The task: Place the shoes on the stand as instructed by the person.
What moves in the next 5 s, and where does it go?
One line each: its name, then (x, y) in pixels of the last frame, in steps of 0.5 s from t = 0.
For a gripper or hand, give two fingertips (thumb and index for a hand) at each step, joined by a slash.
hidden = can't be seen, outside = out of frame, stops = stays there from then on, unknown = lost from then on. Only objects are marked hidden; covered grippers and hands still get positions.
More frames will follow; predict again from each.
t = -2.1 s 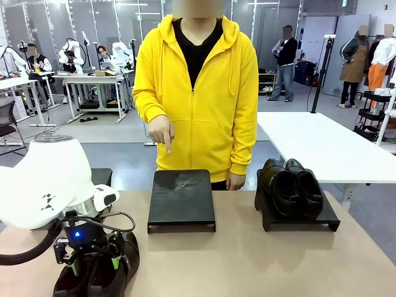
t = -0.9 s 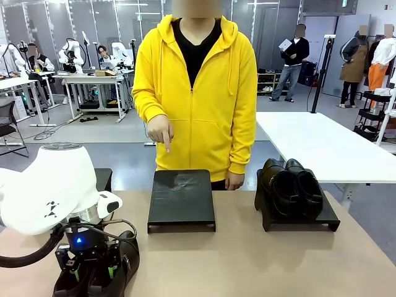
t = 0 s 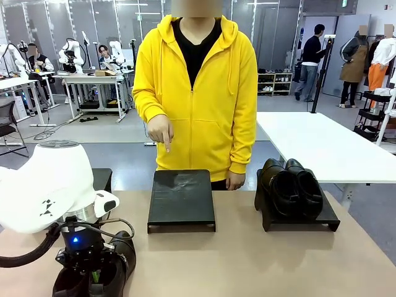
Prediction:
pair of black leather shoes: (93, 273) (91, 266) (82, 244) (96, 228) (135, 211) (140, 208) (142, 208) (151, 193) (166, 179) (177, 180) (179, 186)
robot's left gripper: (100, 279)/(87, 280) (94, 271)/(90, 272) (85, 245)/(81, 245) (97, 232)/(93, 232) (135, 215)/(131, 215) (142, 212)/(139, 212) (142, 214)/(139, 214) (150, 195)/(146, 195) (169, 180)/(166, 180) (179, 183)/(176, 183) (180, 187)/(177, 187)

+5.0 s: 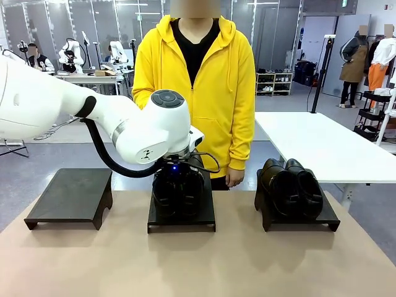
human hand on the left: (172, 139)/(169, 152) (171, 140)/(168, 153) (165, 155)/(161, 167) (157, 173)/(153, 180) (156, 176)/(151, 182) stops
robot's left gripper: (180, 187)/(177, 187) (181, 192)/(178, 192) (182, 192)/(178, 192) (188, 190)/(172, 190) (192, 187)/(167, 187) (192, 189)/(165, 189) (192, 189)/(165, 189) (192, 189)/(165, 189) (193, 169)/(164, 170) (140, 156)/(112, 168) (49, 170)/(32, 192)

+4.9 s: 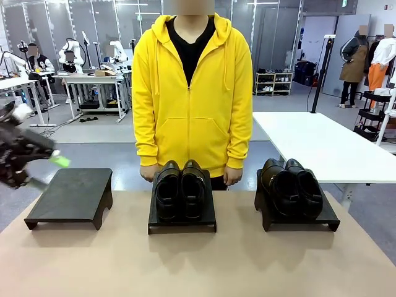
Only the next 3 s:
human hand on the right: (225, 183)/(228, 186) (221, 184)/(224, 188) stops
robot's left gripper: (65, 167)/(46, 187) outside outside outside stops

